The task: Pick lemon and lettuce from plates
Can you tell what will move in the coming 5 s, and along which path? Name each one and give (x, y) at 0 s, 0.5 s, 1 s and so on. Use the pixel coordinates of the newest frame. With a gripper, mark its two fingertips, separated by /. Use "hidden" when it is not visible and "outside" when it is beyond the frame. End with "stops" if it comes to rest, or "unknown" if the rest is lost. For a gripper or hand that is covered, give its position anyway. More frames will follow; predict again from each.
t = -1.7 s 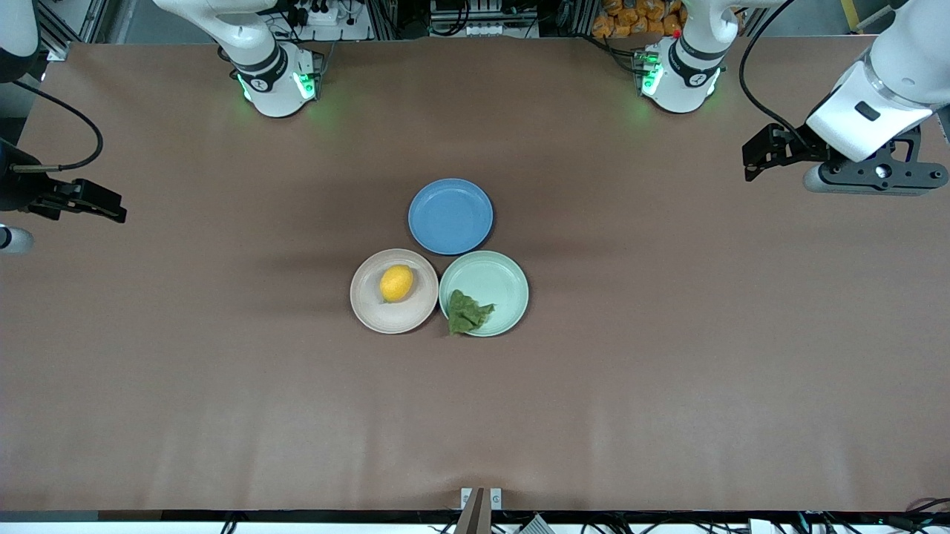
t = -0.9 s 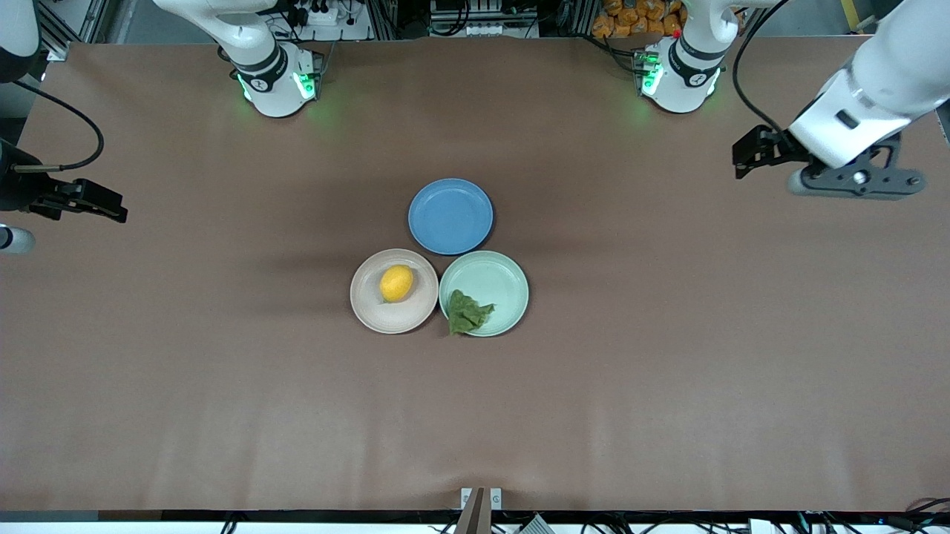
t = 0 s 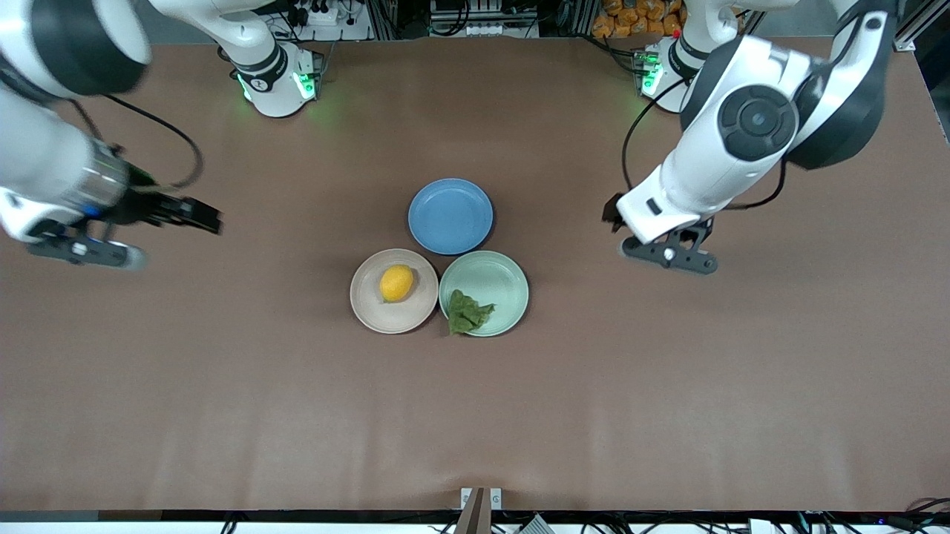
yellow lemon: (396, 283) (396, 283) (396, 283) (396, 283) (396, 283) (396, 283) (396, 283) (391, 285) (372, 290) (311, 296) (262, 301)
robot's left gripper: (617, 227)/(669, 239) (581, 263)/(630, 271) (569, 284)/(619, 289) (537, 307)/(582, 309) (476, 312)/(517, 311) (461, 310)/(500, 310) (454, 300)/(492, 301) (453, 306)/(490, 307) (448, 309)/(485, 310) (450, 311)/(485, 312) (462, 317)/(472, 317)
robot's right gripper: (162, 220)/(216, 227) (294, 253)/(340, 265) (345, 264)/(388, 275) (366, 268)/(405, 280) (382, 277)/(419, 288) (381, 280)/(418, 291) (386, 283)/(412, 290) (382, 284)/(408, 291) (358, 290)/(387, 295) (303, 302)/(334, 306) (244, 302)/(277, 305)

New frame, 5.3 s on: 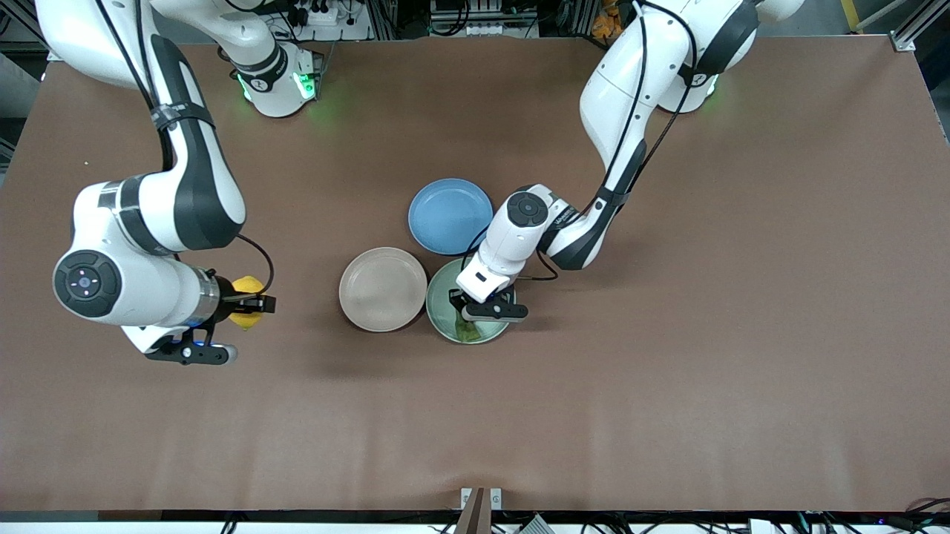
yellow lemon: (246, 301) (201, 297) (184, 294) (187, 301) (193, 304) (200, 308) (207, 311) (212, 311) stops
green lettuce leaf: (469, 319) (474, 322) (504, 319) (531, 315) (580, 308) (625, 300) (665, 297) (695, 298) (687, 302) stops
robot's left gripper: (465, 318)/(466, 318) (468, 320)/(469, 320) (497, 314)/(499, 314) (525, 308)/(527, 308) (572, 301)/(573, 301) (622, 289)/(624, 289) (654, 283)/(655, 284) (692, 286)/(694, 286) (695, 285)/(703, 288) (682, 279)/(719, 292) (680, 281)/(721, 296)
robot's right gripper: (234, 303)/(268, 305) (193, 299)/(227, 299) (179, 295)/(212, 297) (182, 302)/(212, 303) (194, 308)/(223, 308) (193, 310)/(220, 309) (200, 315)/(227, 313) (202, 316)/(232, 314) (195, 320)/(232, 318) (178, 327)/(217, 325) (163, 326)/(204, 323)

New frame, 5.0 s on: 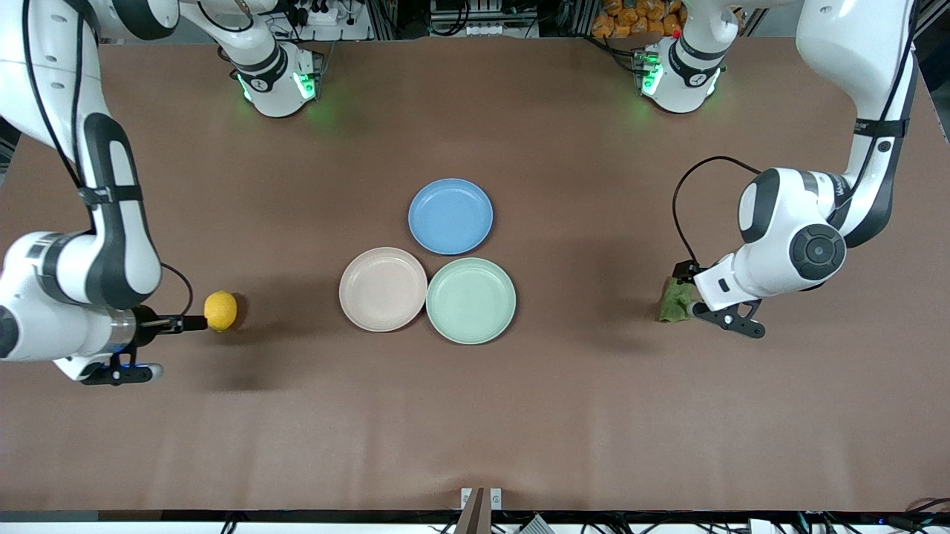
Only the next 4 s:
robot's left gripper: (680, 281)/(721, 296) (671, 286)/(715, 299) (702, 313)/(751, 324) (691, 314)/(738, 324) (715, 290)/(767, 301) (744, 233)/(802, 244) (760, 203)/(820, 214) (777, 174)/(841, 183) (784, 164)/(850, 172)
robot's right gripper: (163, 326)/(204, 323) (138, 321)/(183, 319) (107, 293)/(156, 296) (61, 234)/(116, 237) (83, 220)/(138, 220) (96, 204)/(150, 203) (88, 188)/(145, 186) stops

